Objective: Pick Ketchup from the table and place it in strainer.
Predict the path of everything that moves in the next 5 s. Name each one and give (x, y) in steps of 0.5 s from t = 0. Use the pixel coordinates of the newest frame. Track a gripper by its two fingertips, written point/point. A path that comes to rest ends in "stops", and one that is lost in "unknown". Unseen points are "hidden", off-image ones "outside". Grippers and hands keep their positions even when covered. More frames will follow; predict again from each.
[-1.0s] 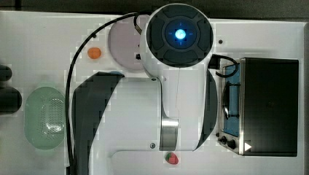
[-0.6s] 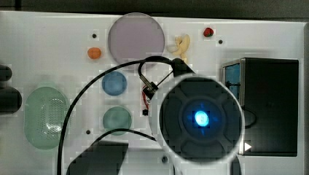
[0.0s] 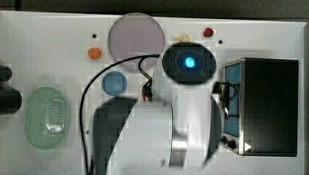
red ketchup bottle: (156, 105) (156, 105) (156, 105) hidden hidden hidden hidden (109, 104) (63, 114) hidden hidden
gripper: (179, 118)/(154, 98) (174, 115)/(150, 108) (169, 102)/(146, 101) (165, 101)/(144, 102) (164, 104)/(145, 107) (161, 103)/(147, 105) (163, 101)/(146, 103) (121, 86)/(99, 90) (65, 111)/(45, 113) (48, 119)/(28, 119) (60, 118)/(37, 115)

